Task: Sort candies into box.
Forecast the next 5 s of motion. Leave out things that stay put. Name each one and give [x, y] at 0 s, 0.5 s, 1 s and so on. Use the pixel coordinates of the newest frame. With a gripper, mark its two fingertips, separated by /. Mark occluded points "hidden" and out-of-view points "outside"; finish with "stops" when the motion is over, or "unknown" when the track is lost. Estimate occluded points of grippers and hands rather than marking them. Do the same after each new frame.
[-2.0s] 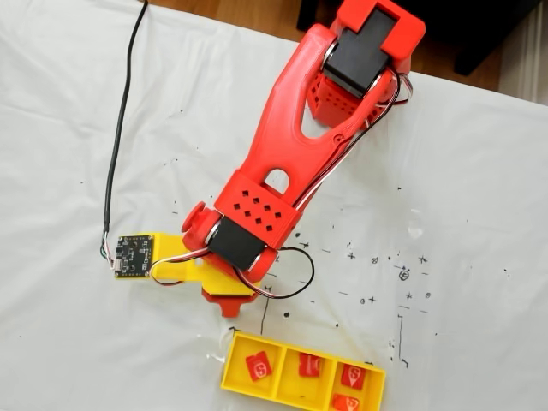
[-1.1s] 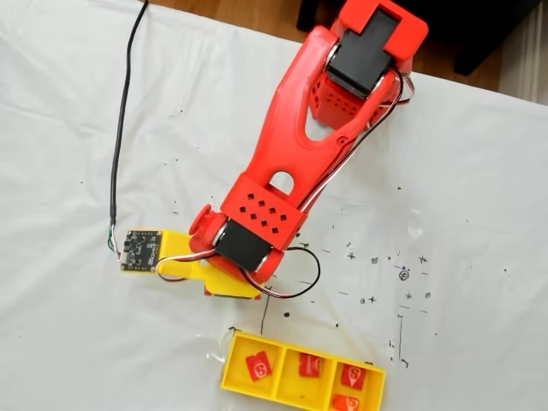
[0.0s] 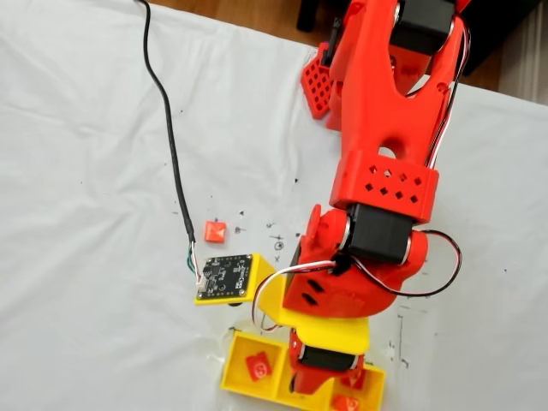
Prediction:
red and yellow gripper: [299, 392]/[301, 377] [302, 389]/[304, 373] [301, 394]/[302, 378] [302, 399]/[302, 374] [298, 372]/[296, 345] [267, 283]/[268, 272] [226, 229]/[227, 213] [216, 255]/[219, 215] [215, 263]/[218, 217] [217, 258]/[219, 218] [219, 254]/[219, 220]

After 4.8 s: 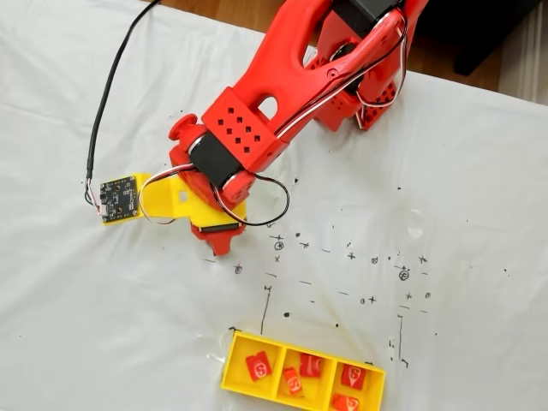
red and yellow gripper: [220, 254]/[220, 219] [218, 253]/[218, 220] [223, 276]/[224, 248] [235, 314]/[236, 292] [246, 353]/[248, 336] [245, 366]/[248, 351] [245, 364]/[248, 349] [244, 375]/[247, 359] [247, 385]/[249, 365] [253, 407]/[251, 368] [252, 390]/[252, 369]

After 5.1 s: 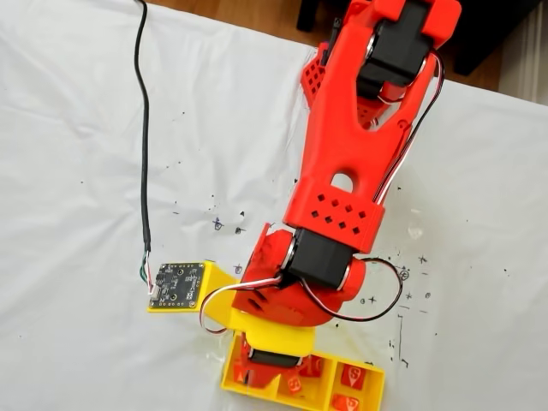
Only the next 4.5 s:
red and yellow gripper: [252, 385]/[253, 369] [283, 309]/[284, 301] [330, 235]/[330, 228] [337, 212]/[335, 206] [335, 212]/[333, 205] [335, 212]/[333, 205] [335, 212]/[333, 205] [335, 212]/[333, 205] [347, 214]/[343, 208] [399, 189]/[389, 190]

